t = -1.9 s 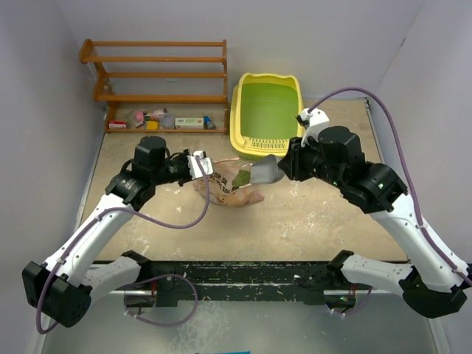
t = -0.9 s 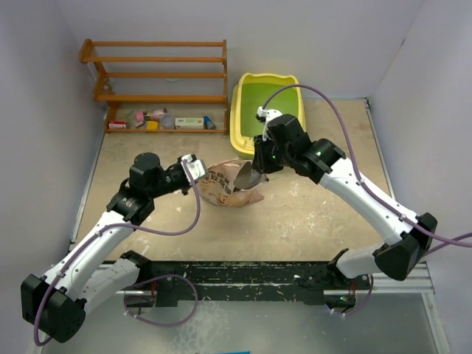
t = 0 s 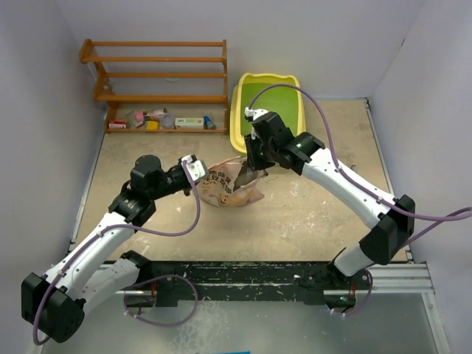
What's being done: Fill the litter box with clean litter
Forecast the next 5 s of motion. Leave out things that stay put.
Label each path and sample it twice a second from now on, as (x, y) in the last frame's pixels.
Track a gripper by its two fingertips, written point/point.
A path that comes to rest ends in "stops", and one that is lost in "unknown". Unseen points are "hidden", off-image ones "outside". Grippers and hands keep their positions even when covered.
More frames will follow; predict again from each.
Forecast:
grey metal scoop: (247, 173) (246, 173) (244, 174) (241, 177) (238, 180) (235, 183) (236, 183) (242, 182) (254, 182) (262, 184) (265, 186)
robot's right gripper: (250, 163)/(255, 162) (246, 168)/(251, 166) (241, 169)/(246, 167) (239, 171)/(243, 171) (238, 175)/(242, 175) (235, 179)/(238, 180) (236, 180)/(239, 181) (248, 177)/(251, 178) (263, 178)/(265, 179) (270, 182)/(273, 183) (277, 183)/(280, 183)

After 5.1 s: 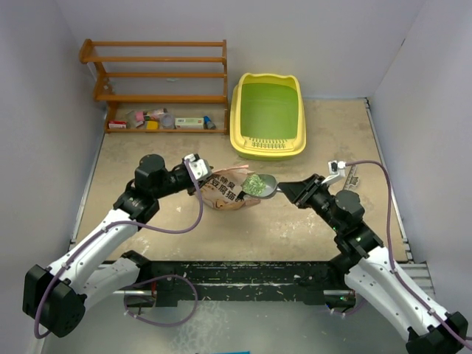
grey metal scoop: (266, 187) (269, 187) (275, 182) (279, 183) (282, 177) (284, 165) (285, 150) (288, 126) (293, 100) (296, 86) (299, 81)
robot's right gripper: (279, 183)/(282, 184) (284, 184)/(287, 184) (292, 182)/(295, 182) (297, 184)/(300, 185) (301, 180)/(304, 181) (300, 167)/(303, 168) (300, 155)/(303, 156) (305, 126)/(309, 128) (305, 95)/(309, 97) (309, 79)/(313, 81) (311, 72)/(316, 73)

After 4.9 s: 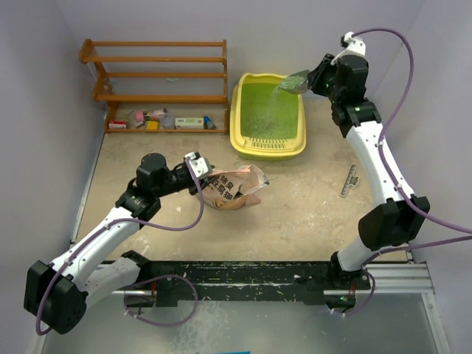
peach cat litter bag: (232, 187) (232, 187) (232, 187) (232, 187) (231, 187) (229, 186) (228, 186) (226, 185) (225, 185) stops
grey metal scoop: (299, 82) (302, 78) (300, 76) (292, 85) (293, 102) (286, 130) (279, 158) (273, 173) (266, 166) (260, 161) (261, 159)
robot's left gripper: (216, 168)/(219, 176) (216, 168)/(219, 176) (216, 168)/(220, 176) (216, 168)/(220, 176) (216, 169)/(219, 175) (213, 170)/(213, 170) (210, 169)/(210, 169) (209, 169)/(209, 169) (211, 169)/(211, 169) (210, 169)/(210, 169) (205, 169)/(205, 169)
robot's right gripper: (311, 74)/(316, 75) (311, 62)/(317, 62) (302, 67)/(308, 65) (293, 73)/(298, 70) (295, 91)/(301, 89) (307, 125)/(313, 123) (290, 165)/(295, 163) (283, 158)/(287, 157) (270, 159)/(274, 158) (272, 145)/(277, 144) (271, 146)/(275, 144)

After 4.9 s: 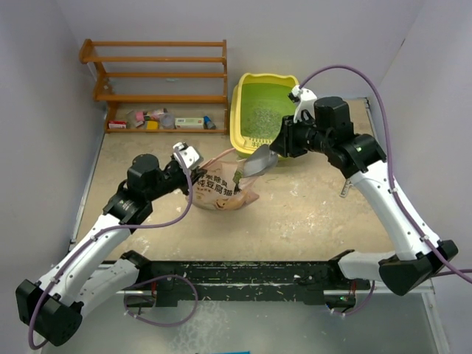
grey metal scoop: (262, 159) (255, 159) (252, 157) (250, 160) (248, 164) (244, 168) (239, 170) (237, 173) (234, 175) (230, 178) (227, 185)
robot's right gripper: (272, 145)/(277, 144) (261, 146)/(265, 144) (256, 140)/(261, 138) (266, 148)/(270, 146) (255, 149)/(259, 147) (245, 159)/(249, 157) (237, 164)/(240, 162) (233, 168)/(236, 165) (229, 170)/(232, 168) (224, 174)/(228, 173) (226, 181)/(230, 180)

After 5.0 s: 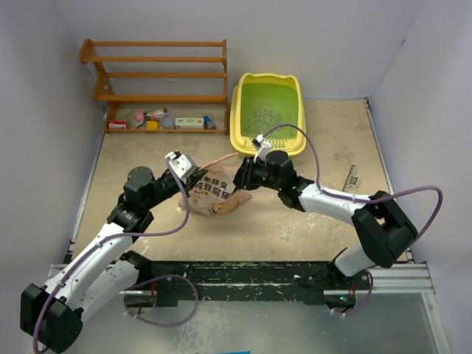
grey metal scoop: (227, 185) (226, 183) (236, 179) (250, 181) (257, 183) (262, 185) (266, 186) (272, 186) (277, 174) (278, 151) (288, 119)
robot's left gripper: (206, 168)/(206, 168) (206, 166)/(206, 166) (205, 166)/(205, 166) (206, 166)/(207, 167) (206, 166)/(207, 168) (202, 158)/(210, 168) (193, 151)/(203, 161) (190, 148)/(201, 158) stops
robot's right gripper: (227, 181)/(230, 180) (228, 178)/(231, 179) (242, 175)/(244, 176) (260, 176)/(262, 176) (271, 179)/(273, 180) (278, 182)/(281, 183) (286, 185)/(288, 185) (291, 187)/(294, 187) (296, 177)/(299, 177) (297, 155)/(300, 156) (302, 122)/(305, 124)

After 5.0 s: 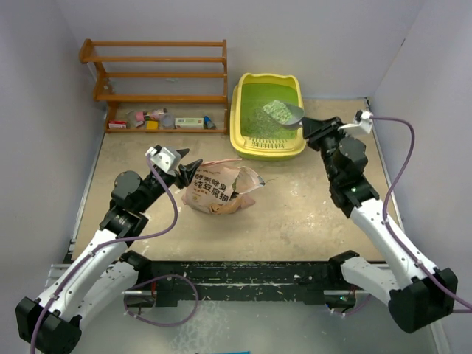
grey metal scoop: (288, 117) (293, 84) (297, 76) (303, 72) (299, 75) (296, 78) (291, 91) (291, 116) (290, 140) (279, 156) (268, 165)
robot's left gripper: (189, 149)/(201, 158) (189, 149)/(200, 158) (189, 149)/(200, 158) (189, 149)/(201, 159) (190, 148)/(201, 158) (191, 149)/(202, 158) (190, 149)/(202, 158) (187, 147)/(204, 162) (198, 147)/(211, 173) (204, 167)/(205, 169) (203, 172)/(203, 172)
robot's right gripper: (305, 117)/(309, 120) (310, 79)/(314, 82) (311, 67)/(316, 70) (312, 65)/(316, 67) (308, 63)/(312, 65) (308, 64)/(313, 64) (285, 81)/(290, 79) (302, 87)/(308, 85) (295, 132)/(300, 130) (290, 145)/(294, 142) (275, 153)/(279, 151)

